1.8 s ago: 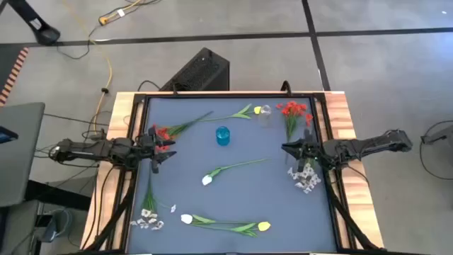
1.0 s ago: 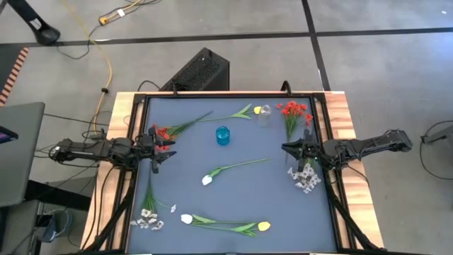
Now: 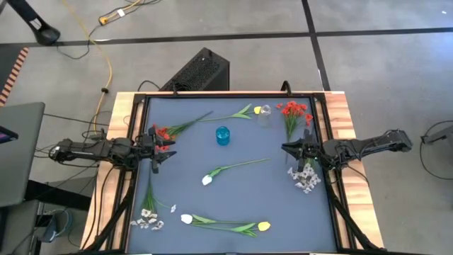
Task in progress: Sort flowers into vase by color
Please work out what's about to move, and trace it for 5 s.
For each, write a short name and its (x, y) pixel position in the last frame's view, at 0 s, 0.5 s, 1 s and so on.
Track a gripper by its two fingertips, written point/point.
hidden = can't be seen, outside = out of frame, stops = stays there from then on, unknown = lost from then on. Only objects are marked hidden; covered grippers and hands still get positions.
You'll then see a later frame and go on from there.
robot's left gripper: (176, 144)/(177, 153) (176, 144)/(177, 153) (174, 137)/(175, 142) (180, 139)/(181, 144) (202, 141)/(205, 150) (231, 153)/(233, 162) (235, 157)/(236, 166) (229, 163)/(230, 169) (229, 163)/(229, 163) stops
robot's right gripper: (282, 148)/(282, 145) (282, 148)/(282, 145) (282, 146)/(282, 144) (282, 146)/(282, 143) (282, 147)/(282, 143) (278, 151)/(279, 148) (276, 151)/(276, 148) (275, 153)/(275, 150) (269, 157)/(269, 153) (261, 160)/(260, 155) (259, 163)/(258, 155)

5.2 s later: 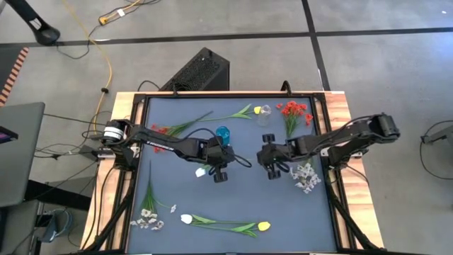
white tulip: (224, 164) (224, 163) (224, 163) (224, 163) (224, 177) (224, 191) (212, 179) (202, 159) (205, 153) (206, 150) (206, 147)
robot's left gripper: (228, 161)/(228, 161) (229, 159)/(229, 159) (229, 160)/(229, 160) (229, 160)/(229, 160) (233, 160)/(233, 164) (231, 144)/(231, 149) (232, 150)/(231, 157) (231, 148)/(231, 154) (231, 152)/(230, 158) (231, 147)/(231, 153) (230, 152)/(230, 153)
robot's right gripper: (259, 161)/(258, 155) (260, 159)/(260, 157) (261, 161)/(261, 152) (262, 157)/(262, 157) (263, 164)/(263, 164) (258, 175)/(258, 174) (238, 165)/(238, 164) (232, 159)/(232, 158) (232, 154)/(232, 153) stops

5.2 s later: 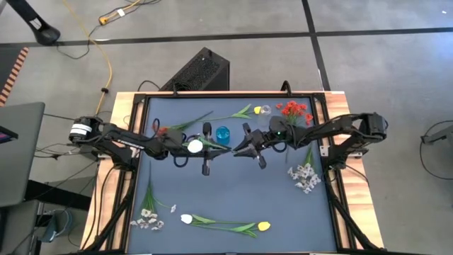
white tulip: (207, 146) (233, 113) (256, 91) (263, 85) (263, 84) (260, 98) (258, 104) (258, 102) stops
robot's left gripper: (231, 149)/(231, 149) (244, 121)/(244, 121) (264, 103)/(264, 103) (266, 97)/(266, 97) (266, 99)/(266, 99) (263, 103)/(264, 105) (256, 105)/(257, 110) (226, 111)/(228, 117) (191, 118)/(194, 124) (162, 159)/(166, 163) (144, 181)/(149, 185)
robot's right gripper: (234, 154)/(233, 150) (258, 152)/(256, 145) (271, 156)/(270, 150) (273, 164)/(271, 157) (272, 162)/(271, 155) stops

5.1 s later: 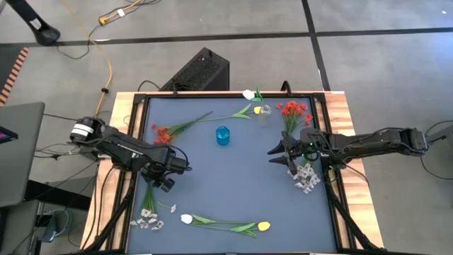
bunch of small white flowers: (149, 207) (149, 205) (149, 203) (149, 203) (154, 199) (175, 195) (206, 192) (210, 191) (207, 191) (203, 190) (220, 194)
white tulip: (210, 220) (210, 220) (210, 220) (210, 220) (210, 220) (213, 219) (228, 217) (241, 218) stops
robot's left gripper: (147, 183)/(151, 186) (146, 181)/(150, 184) (145, 176)/(149, 180) (145, 178)/(150, 181) (152, 183)/(153, 184) (190, 180)/(190, 180) (226, 176)/(226, 176) (223, 173)/(224, 173) (222, 174)/(222, 174) (221, 173)/(221, 173) (221, 158)/(221, 162)
robot's right gripper: (269, 161)/(268, 154) (266, 162)/(265, 155) (264, 162)/(264, 155) (265, 164)/(264, 157) (265, 163)/(264, 157) (264, 168)/(261, 160) (256, 174)/(255, 166) (238, 167)/(236, 163) (230, 161)/(228, 157) (230, 158)/(230, 158) (237, 167)/(237, 167)

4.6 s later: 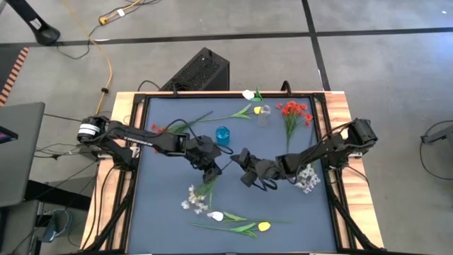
bunch of small white flowers: (202, 190) (225, 196) (238, 167) (233, 119) (223, 118) (214, 117) (234, 120) (263, 123) (273, 114) (278, 101) (280, 96)
robot's left gripper: (221, 171)/(222, 172) (221, 152)/(222, 156) (231, 148)/(232, 153) (233, 137)/(234, 145) (231, 127)/(234, 140) (230, 127)/(231, 129) (233, 128)/(233, 128) (255, 132)/(255, 132) (277, 112)/(277, 112) (276, 104)/(276, 104) (276, 102)/(276, 102)
robot's right gripper: (231, 159)/(231, 159) (239, 171)/(239, 170) (253, 146)/(252, 146) (240, 144)/(239, 143) (234, 145)/(234, 144) (234, 145)/(234, 143) (240, 148)/(237, 139) (265, 160)/(265, 150) (274, 153)/(275, 144) stops

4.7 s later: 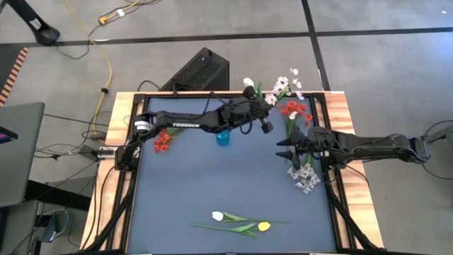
bunch of small white flowers: (280, 96) (280, 96) (279, 97) (278, 98) (275, 98) (273, 98) stops
bunch of small white flowers: (306, 170) (306, 170) (306, 170) (306, 170) (306, 170) (306, 170) (306, 170) (306, 170) (306, 170) (301, 172) (296, 174)
robot's left gripper: (276, 102)/(276, 102) (275, 101)/(275, 101) (274, 100)/(274, 101) (271, 101)/(273, 103) (265, 106)/(267, 111) (250, 117)/(250, 123) (229, 136)/(229, 142) (224, 154)/(224, 161) (222, 158)/(221, 165) (221, 158)/(221, 165) (222, 152)/(223, 159)
robot's right gripper: (276, 154)/(277, 145) (276, 155)/(276, 146) (276, 156)/(276, 147) (276, 156)/(276, 147) (276, 157)/(277, 148) (280, 156)/(280, 147) (278, 169)/(275, 158) (293, 165)/(287, 155) (309, 149)/(301, 142) (316, 156)/(309, 151) (307, 158)/(306, 158)

